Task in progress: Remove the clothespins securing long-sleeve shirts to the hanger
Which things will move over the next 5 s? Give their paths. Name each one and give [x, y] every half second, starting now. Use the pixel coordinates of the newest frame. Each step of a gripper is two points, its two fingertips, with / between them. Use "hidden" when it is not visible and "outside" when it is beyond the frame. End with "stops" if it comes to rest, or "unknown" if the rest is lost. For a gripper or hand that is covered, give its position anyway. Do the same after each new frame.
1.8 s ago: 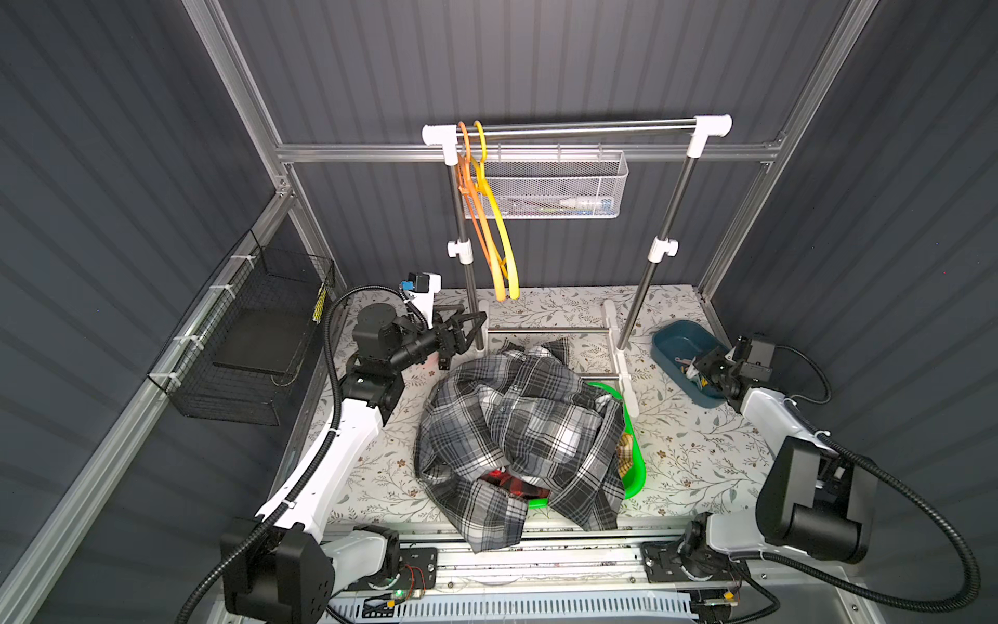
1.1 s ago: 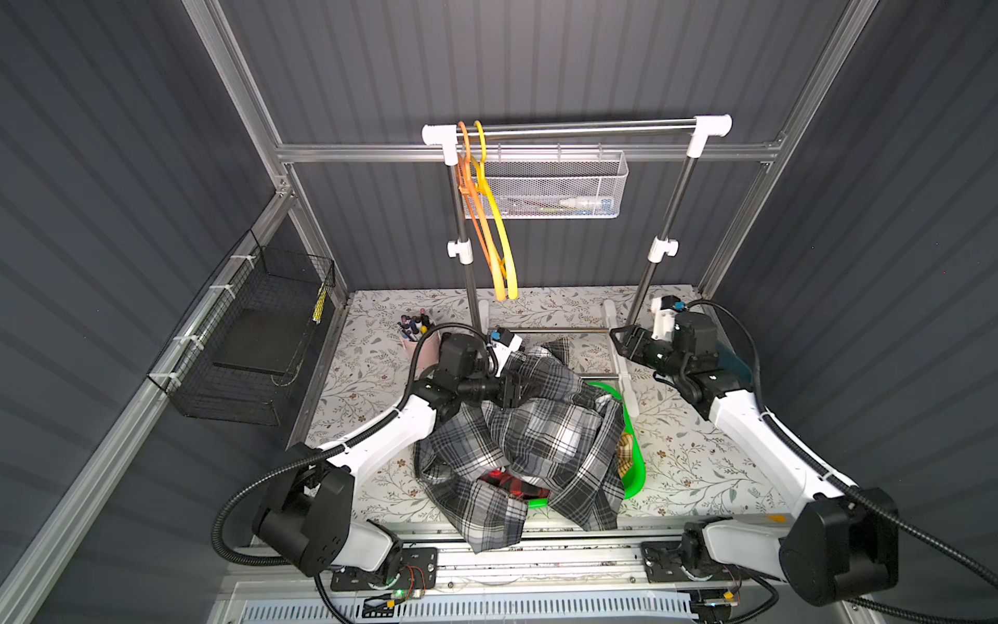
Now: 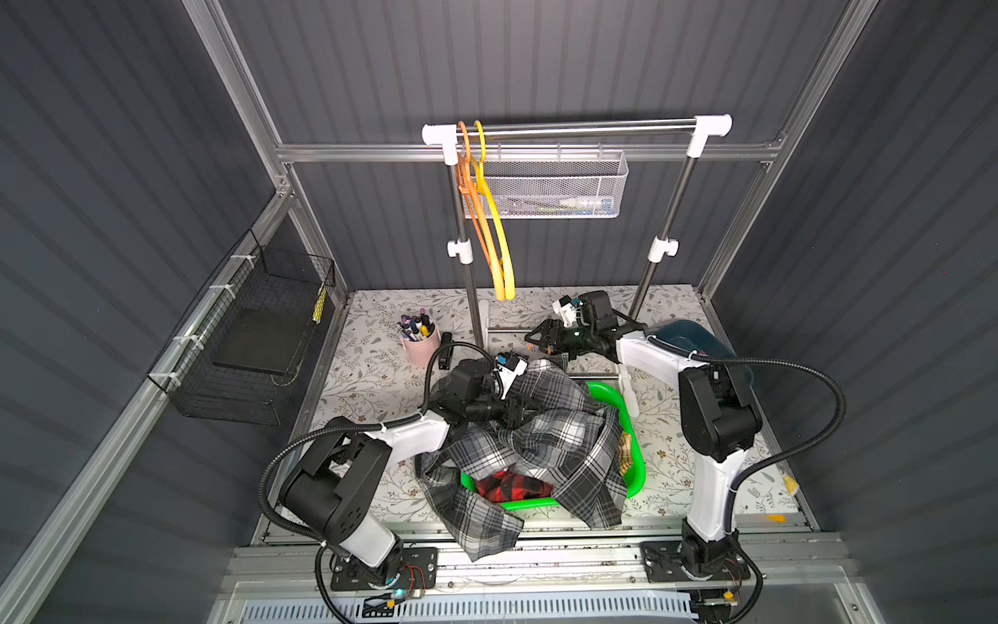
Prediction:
grey plaid shirt: [524, 446] [526, 445] [529, 438] [529, 435] [529, 434] [528, 427] [526, 415] [527, 415] [529, 423] stops
orange plastic hanger: [538, 381] [541, 373] [540, 370] [540, 365] [540, 362] [539, 353] [546, 340] [544, 346] [541, 359] stops
green laundry basket: [552, 446] [555, 443] [555, 438] [555, 435] [555, 435] [557, 424] stops
robot's left gripper: [533, 403]/[544, 410] [535, 399]/[545, 406] [534, 395]/[544, 402] [534, 392]/[543, 399] [534, 392]/[543, 399] [532, 382]/[542, 388] [512, 353]/[528, 359] [481, 323]/[504, 327] [485, 331]/[507, 333] [496, 339]/[514, 340] [508, 344]/[514, 344]
robot's right gripper: [526, 339]/[538, 348] [528, 324]/[540, 331] [536, 341]/[544, 344] [543, 339]/[559, 344] [530, 336]/[540, 341] [533, 324]/[534, 324] [551, 307]/[552, 306] [549, 320]/[550, 319] [536, 340]/[538, 339] stops

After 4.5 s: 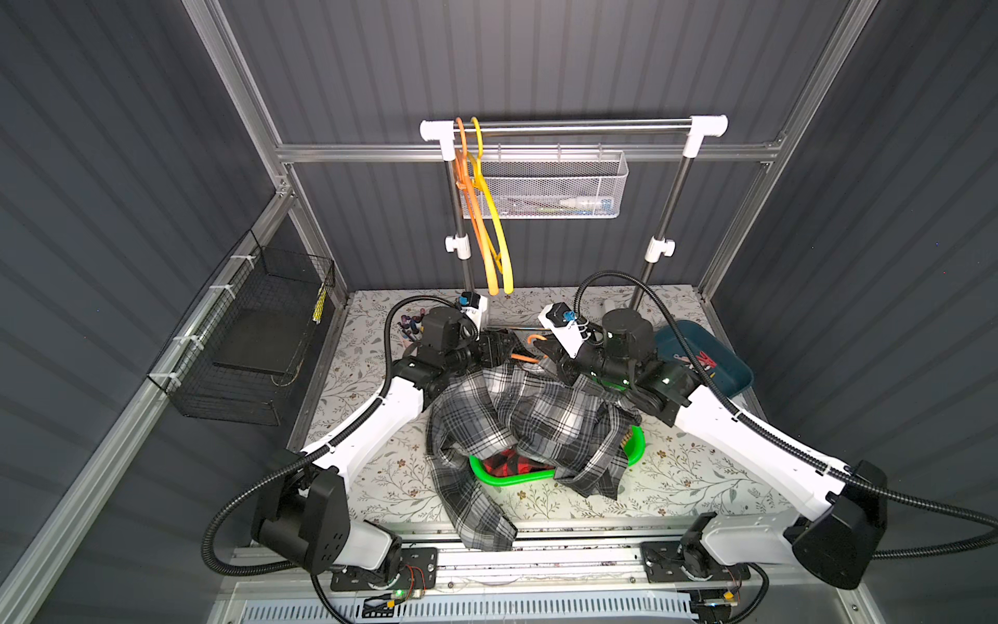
orange plastic hanger: [541, 362] [540, 363] [543, 362] [546, 358] [550, 355] [546, 352] [532, 351] [520, 352] [507, 350] [495, 339] [469, 325]
robot's left gripper: [496, 338]/[514, 340] [508, 344]/[514, 344] [499, 340]/[500, 340] [483, 336]/[484, 336] [486, 347]/[487, 347] [462, 340]/[480, 337] [471, 330]/[484, 321] [484, 325]/[492, 315] [499, 320]/[500, 317] [499, 302]/[499, 302] [449, 281]/[449, 280]
robot's right gripper: [536, 342]/[537, 341] [533, 345]/[534, 343] [543, 344]/[544, 342] [572, 341]/[574, 340] [580, 340]/[581, 338] [556, 335]/[557, 333] [540, 330]/[541, 329] [524, 332]/[525, 331] [513, 342]/[515, 339] [514, 363]/[530, 341] [548, 379]/[568, 368]

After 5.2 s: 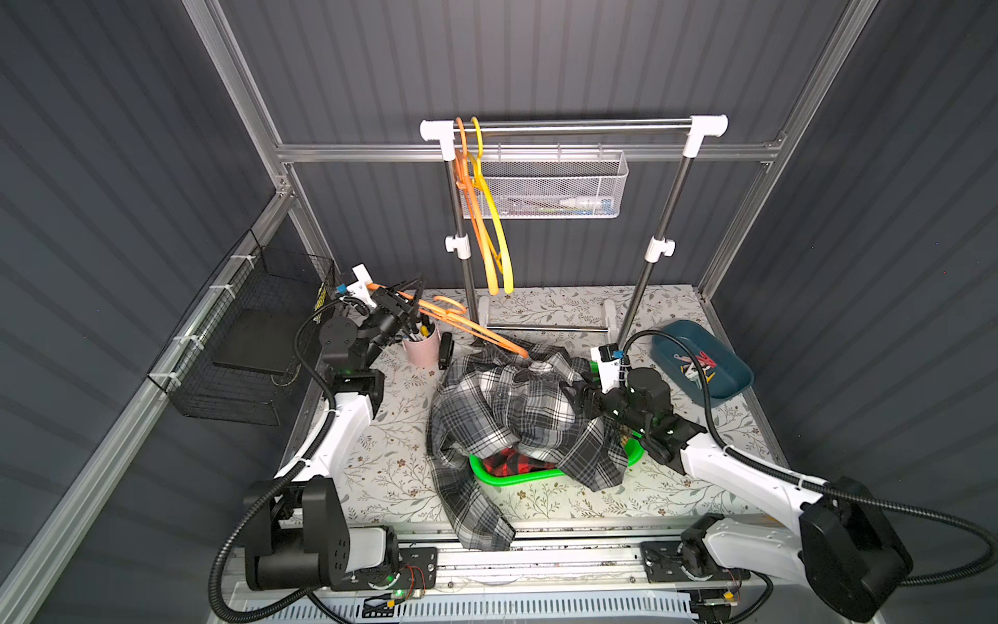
orange plastic hanger: [451, 318] [448, 318] [443, 317] [439, 318] [448, 313] [480, 308] [527, 331] [584, 282] [571, 228] [551, 196] [545, 193]
robot's left gripper: [424, 276]/[423, 275] [410, 274]/[410, 274] [408, 274]/[407, 274] [409, 273]/[408, 273] [415, 277]/[406, 268] [417, 281]/[410, 268] [386, 291]/[405, 280] [374, 309]/[402, 295] [372, 320]/[402, 305] stops
robot's right gripper: [561, 384]/[582, 375] [570, 359]/[592, 345] [506, 350]/[523, 326] [490, 346]/[502, 327] [491, 342]/[493, 338] [518, 347]/[521, 344] [557, 368]/[560, 366] [612, 320]/[616, 318] [599, 259]/[604, 256] [578, 235]/[582, 233] [567, 225]/[572, 223]

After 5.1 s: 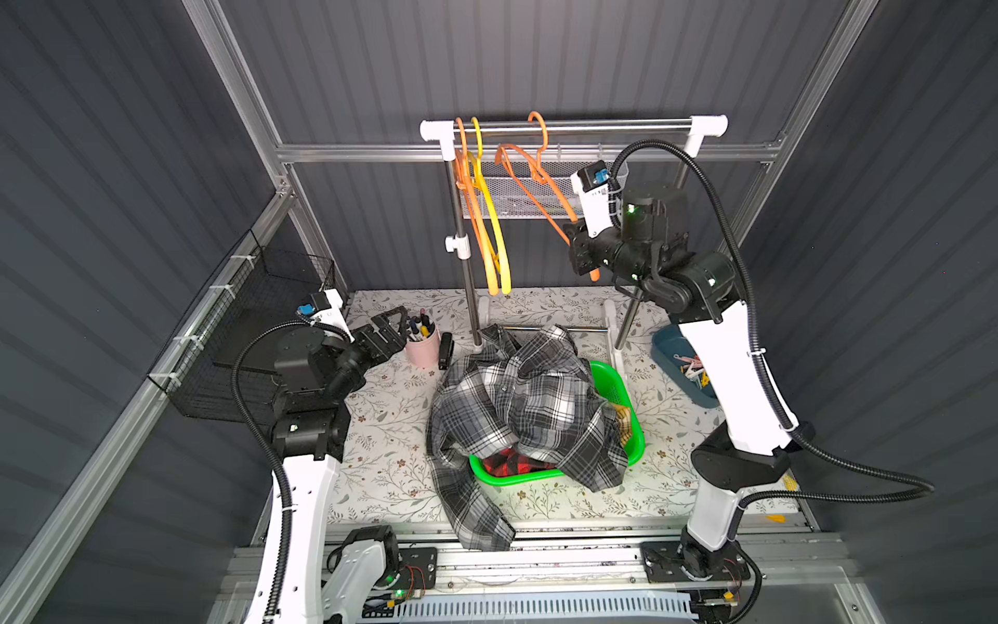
grey plaid shirt: [526, 415] [526, 415] [526, 415] [525, 415] [524, 414] [523, 414] [520, 409] [530, 401] [545, 395] stops
robot's left gripper: [372, 326]/[403, 310] [378, 344]/[408, 326] [405, 401]/[429, 378] [417, 435]/[439, 410] [433, 442]/[455, 422] [448, 423]/[448, 423] [449, 353]/[449, 353] [510, 330]/[510, 330] [601, 366]/[601, 366] [581, 403]/[581, 403] [586, 424]/[586, 424]
robot's right gripper: [565, 227]/[569, 224] [549, 237]/[559, 233] [551, 308]/[591, 290] [560, 370]/[597, 357] [560, 375]/[596, 364] [560, 378]/[596, 368] [552, 387]/[587, 378] [549, 393]/[580, 392] [567, 380]/[597, 385] [597, 369]/[627, 375] [576, 363]/[608, 364]

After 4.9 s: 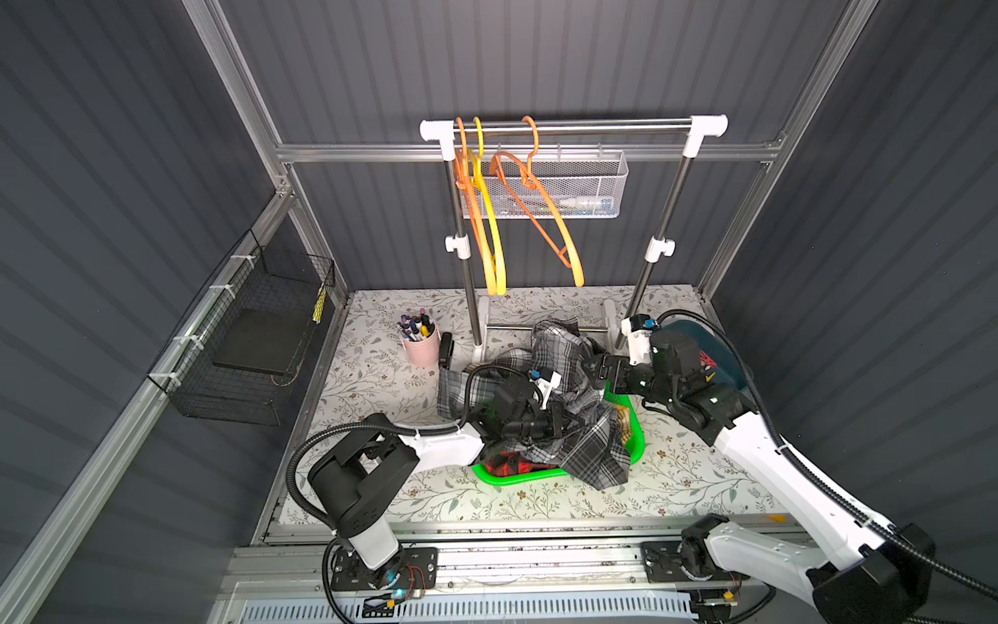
robot's left gripper: [585, 424]/[585, 424] [586, 426]/[586, 426] [567, 405]/[593, 405] [504, 366]/[535, 363] [517, 390]/[545, 384] [519, 394]/[546, 388] [520, 394]/[547, 388] [505, 363]/[537, 368] [435, 337]/[478, 345] [374, 377]/[414, 372] [374, 388]/[412, 382]
robot's right gripper: [584, 363]/[616, 365] [557, 378]/[589, 379] [553, 389]/[586, 390] [564, 378]/[598, 381] [569, 351]/[605, 352] [556, 399]/[590, 400] [554, 397]/[586, 401] [581, 351]/[615, 356] [643, 351]/[679, 360] [662, 370]/[700, 380] [650, 373]/[687, 378]

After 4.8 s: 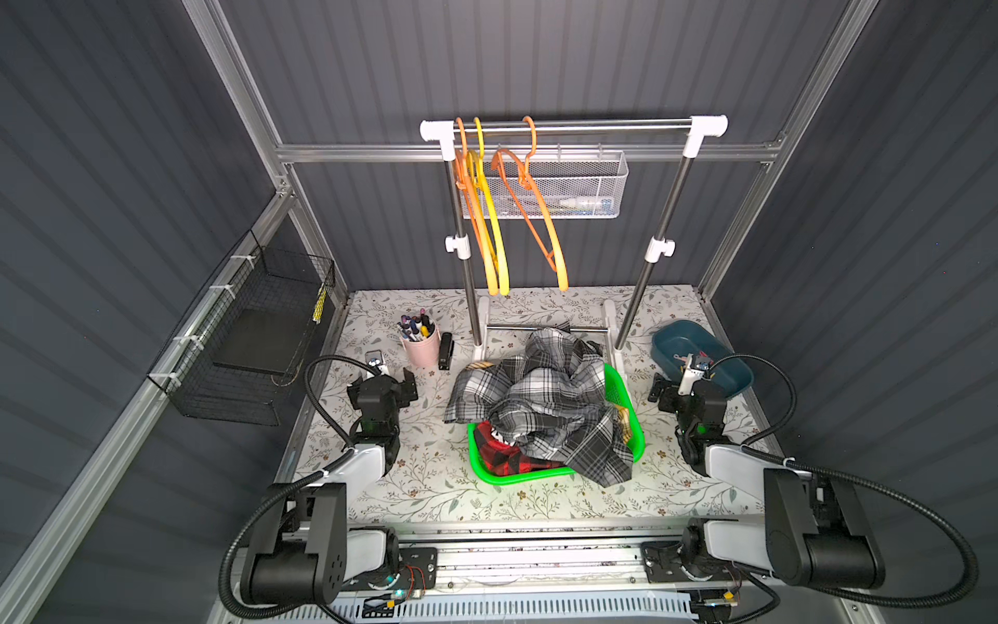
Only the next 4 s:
robot's left gripper: [365, 378]/[405, 371] [381, 391]/[417, 386] [382, 379]/[418, 375] stops

